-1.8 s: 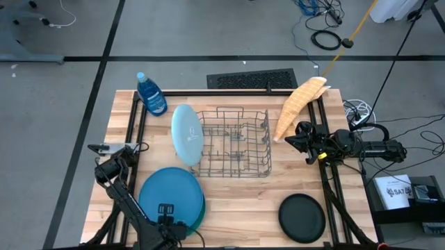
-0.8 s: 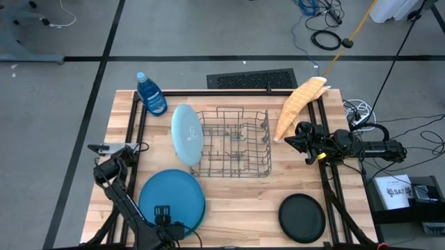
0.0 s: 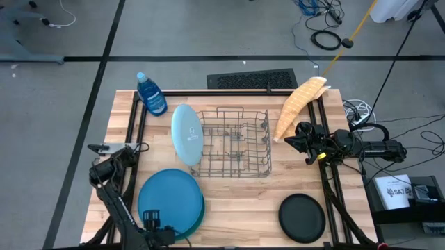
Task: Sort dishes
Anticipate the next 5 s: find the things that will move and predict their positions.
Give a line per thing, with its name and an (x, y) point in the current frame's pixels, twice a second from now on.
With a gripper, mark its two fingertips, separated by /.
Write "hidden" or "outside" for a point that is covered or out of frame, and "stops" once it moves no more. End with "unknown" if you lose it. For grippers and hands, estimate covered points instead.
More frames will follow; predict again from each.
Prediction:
robot's left gripper: (155, 227)/(155, 240) (158, 220)/(158, 232) (165, 222)/(165, 234) (168, 221)/(169, 233) (170, 223)/(170, 236) (169, 225)/(169, 238) (170, 225)/(171, 238) (174, 224)/(175, 237) (177, 227)/(178, 240) (177, 229)/(178, 242) (174, 225)/(174, 237)

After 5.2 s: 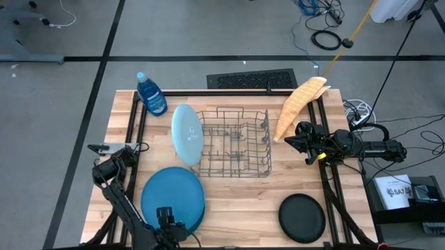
dark blue plate: (172, 199) (172, 199) (171, 197) (168, 192) (173, 193) (178, 195) (188, 198) (190, 199) (185, 196) (185, 198) (184, 200)
light blue plate: (187, 135) (187, 135) (187, 135) (187, 135) (190, 133) (192, 130) (194, 128) stops
robot's left gripper: (174, 222)/(174, 235) (175, 224)/(176, 236) (174, 219)/(174, 231) (174, 223)/(174, 224) (173, 226)/(173, 226) (185, 226)/(185, 226) (195, 231)/(195, 231) (195, 231)/(195, 231) (194, 228)/(194, 228) (193, 230)/(193, 230) (191, 235)/(191, 235)
robot's right gripper: (285, 139)/(285, 139) (285, 139)/(285, 139) (285, 139)/(285, 139) (285, 139)/(285, 139) (285, 139)/(285, 139) (285, 139)/(285, 139) (285, 139)/(285, 139) (285, 139)/(285, 139) (286, 141)/(285, 141) (288, 145)/(286, 138) (237, 193)/(233, 185)

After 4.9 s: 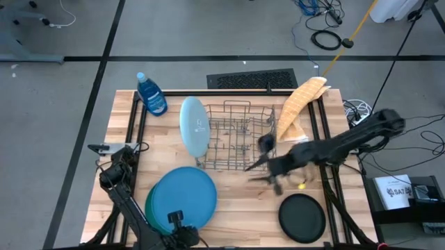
dark blue plate: (184, 199) (182, 203) (181, 204) (182, 204) (183, 205) (185, 205) (189, 205) (190, 207) (194, 205) (195, 200) (198, 184)
robot's left gripper: (192, 233)/(192, 233) (189, 237)/(189, 237) (189, 237)/(189, 237) (192, 239)/(192, 239) (193, 237)/(193, 239) (193, 231)/(196, 241) (193, 235)/(194, 236) (188, 238)/(188, 238) (187, 237)/(187, 237) (190, 229)/(190, 229) (191, 220)/(191, 220)
robot's right gripper: (246, 182)/(243, 173) (217, 217)/(213, 210) (212, 220)/(208, 215) (206, 215)/(204, 212) (205, 217)/(205, 217) (205, 218)/(204, 218) (205, 222)/(204, 221) (200, 220)/(197, 216) (207, 213)/(205, 207) (222, 200)/(220, 190) (244, 164)/(248, 153)

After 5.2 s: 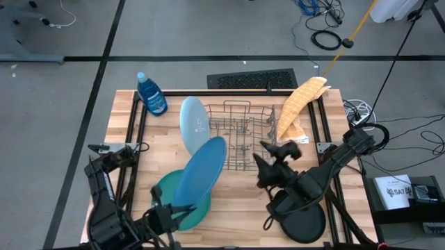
dark blue plate: (200, 175) (228, 150) (257, 125) (262, 109) (274, 112) (230, 106) (221, 114) (213, 121) stops
robot's left gripper: (195, 207)/(195, 207) (224, 188)/(224, 188) (252, 158)/(252, 158) (254, 132)/(254, 132) (273, 140)/(273, 140) (216, 121)/(216, 121) (213, 135)/(213, 135) stops
robot's right gripper: (254, 153)/(261, 142) (260, 149)/(268, 138) (263, 156)/(268, 147) (283, 144)/(283, 144) (285, 143)/(286, 143) (286, 146)/(286, 146) (285, 143)/(285, 143) stops

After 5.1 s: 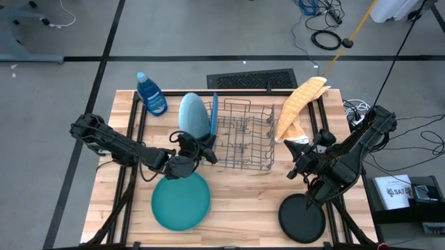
dark blue plate: (214, 122) (213, 122) (213, 122) (213, 122) (210, 122) (200, 122) stops
robot's left gripper: (211, 134)/(216, 136) (212, 131)/(218, 135) (217, 136)/(221, 140) (227, 128)/(227, 128) (216, 122)/(216, 122) (201, 127)/(201, 127) (197, 189)/(197, 189) (187, 225)/(187, 231) (188, 222)/(189, 233) (187, 227)/(187, 228) (188, 233)/(188, 233)

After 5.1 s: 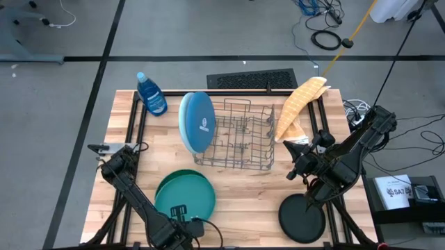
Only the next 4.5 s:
teal plate: (185, 201) (183, 197) (209, 199) (235, 155) (258, 114) (256, 122) (231, 120) (227, 120) (223, 120) (221, 120)
robot's left gripper: (189, 233)/(189, 233) (189, 225)/(189, 225) (207, 235)/(207, 235) (240, 193)/(240, 193) (254, 155)/(254, 155) (256, 156)/(256, 156) (230, 143)/(230, 143) (227, 139)/(227, 139) (225, 140)/(226, 140) (223, 138)/(225, 142)

